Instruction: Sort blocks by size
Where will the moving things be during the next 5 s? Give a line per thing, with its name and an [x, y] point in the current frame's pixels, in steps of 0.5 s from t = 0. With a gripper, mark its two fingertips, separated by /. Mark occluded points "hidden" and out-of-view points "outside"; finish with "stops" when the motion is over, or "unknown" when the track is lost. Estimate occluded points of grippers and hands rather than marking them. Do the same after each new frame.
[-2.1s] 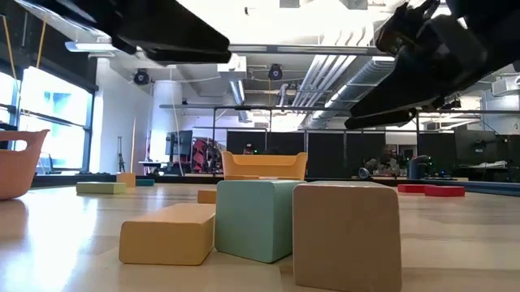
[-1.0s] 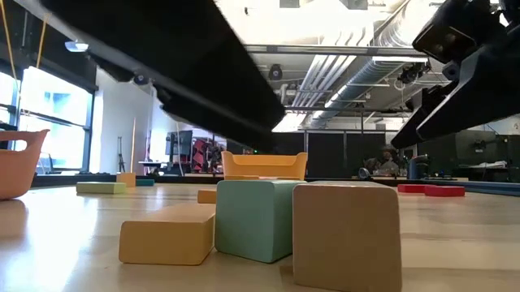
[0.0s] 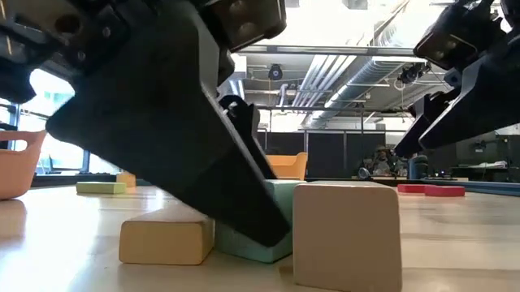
teal block: [259, 221] [294, 193] [282, 135] [260, 154] hidden hidden hidden hidden hidden hidden hidden
large beige block: [347, 237] [401, 235] [397, 226] stops
flat light green block: [102, 187] [102, 187] [102, 187] [102, 187] [102, 187] [102, 187] [102, 187] [102, 187] [105, 188] [109, 188] [114, 188]
pink basket: [16, 164] [16, 164] [16, 164] [16, 164] [16, 164] [16, 164] [16, 164] [19, 164] [23, 165] [26, 166] [30, 166]
robot's left gripper: [290, 223]/[278, 242] [331, 179]/[334, 179] [291, 131]/[295, 134] [263, 153]/[267, 153] [243, 148]/[250, 151] [243, 117]/[247, 116] [212, 133]/[214, 132] [132, 165]/[118, 166] [126, 182]/[113, 185] [120, 186]/[108, 188] [139, 176]/[135, 176]
robot's right gripper: [421, 148]/[397, 156] [414, 125]/[388, 136] [427, 115]/[397, 126] [413, 134]/[390, 138] [356, 161]/[354, 154] [340, 164]/[347, 159] [329, 150]/[337, 145] [320, 138]/[326, 138] stops

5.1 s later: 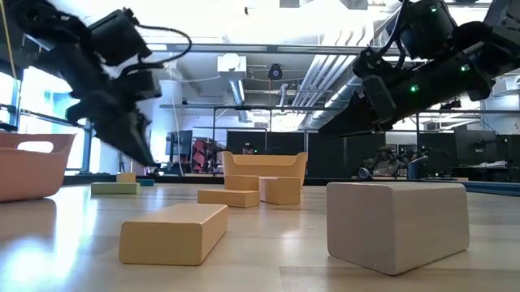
flat light green block: [115, 188] [115, 188] [115, 188] [141, 183] [221, 117] [296, 24] [314, 22] [317, 29] hidden hidden hidden
robot's left gripper: [152, 165]/[149, 165] [150, 151]/[149, 150] [137, 193]/[132, 195] [137, 192]/[135, 193] [260, 116]/[261, 114] outside outside [318, 26]/[323, 17] [318, 49]/[322, 43] [317, 53]/[322, 48] [317, 53]/[322, 48]
robot's right gripper: [318, 133]/[323, 136] [318, 128]/[322, 132] [318, 128]/[322, 133] [325, 131]/[328, 134] [360, 127]/[356, 130] [312, 65]/[311, 76] [304, 21]/[299, 37] [345, 52]/[340, 60] outside outside outside

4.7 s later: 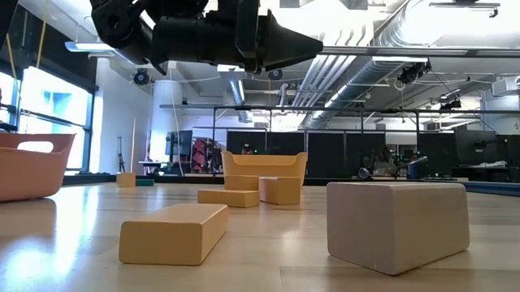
robot's left gripper: [317, 53]/[322, 47] [317, 53]/[322, 47] [317, 52]/[322, 47] [317, 49]/[322, 43] [316, 57]/[321, 51] [270, 86]/[275, 88] [272, 121]/[276, 121] [268, 115]/[274, 115] [251, 128]/[258, 128] [280, 102]/[287, 99] [293, 81]/[300, 75]
robot's right gripper: outside outside outside outside [397, 132]/[385, 125] [321, 105]/[320, 109] [317, 115]/[319, 116] [317, 122]/[321, 120] [319, 130]/[325, 129] [306, 112]/[311, 122] [310, 98]/[314, 110]

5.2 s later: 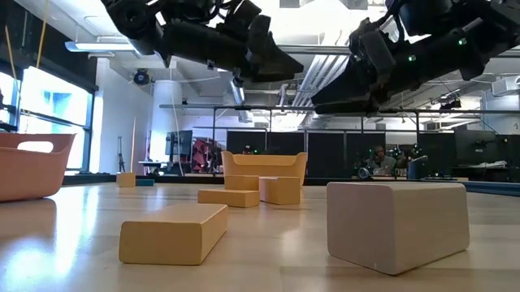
large beige block: [397, 226] [397, 226] [397, 226] [397, 226] [397, 226] [397, 226] [397, 226] [397, 226] [397, 226] [396, 225] [370, 200]
robot's left gripper: [295, 76]/[302, 71] [293, 77]/[299, 75] [298, 80]/[302, 77] [279, 81]/[278, 73] [222, 78]/[218, 70] [211, 73]/[203, 62] [185, 88]/[174, 79] [188, 80]/[177, 70] [188, 80]/[177, 70] [185, 85]/[175, 76] [185, 84]/[174, 75]
robot's right gripper: [311, 102]/[315, 112] [310, 108]/[315, 117] [310, 109]/[316, 119] [311, 111]/[317, 121] [296, 53]/[299, 76] [207, 76]/[217, 92] [235, 142]/[248, 149] [400, 31]/[333, 108] [435, 132]/[363, 169] [485, 216]/[364, 208] [406, 259]/[380, 240]

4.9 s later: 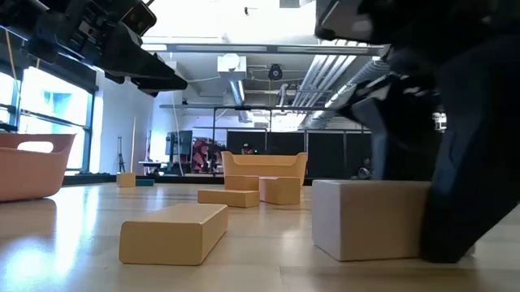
large beige block: [392, 220] [279, 120] [227, 2] hidden hidden [223, 9] [219, 6] [206, 14] [155, 47] [79, 82] hidden
robot's left gripper: [185, 85]/[174, 76] [191, 51]/[176, 43] [221, 42]/[205, 28] outside outside outside outside outside [187, 41]/[176, 36] outside outside
robot's right gripper: [430, 273]/[390, 251] [262, 140]/[277, 145] outside/[216, 7] outside outside [202, 3]/[218, 17] outside/[214, 16] [186, 4]/[209, 32] [172, 34]/[210, 74] stops

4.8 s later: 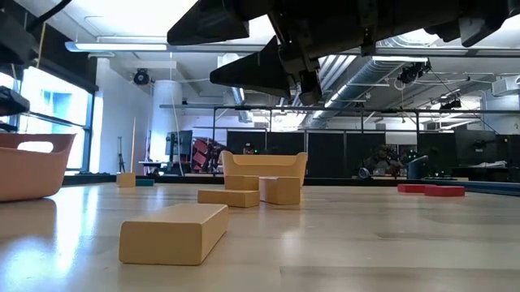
robot's left gripper: outside outside [114, 35]/[79, 13] [208, 74]/[195, 60] [273, 121]/[265, 107] [261, 157]/[268, 163] [243, 183]/[253, 187] [245, 181]/[258, 181] [246, 180]/[258, 179] [234, 165]/[242, 165] [237, 187]/[245, 191]
robot's right gripper: [172, 38]/[211, 77] [170, 33]/[209, 73] outside/[254, 7] outside/[323, 31] [280, 31]/[311, 65] [279, 41]/[310, 73] [279, 42]/[311, 75] stops

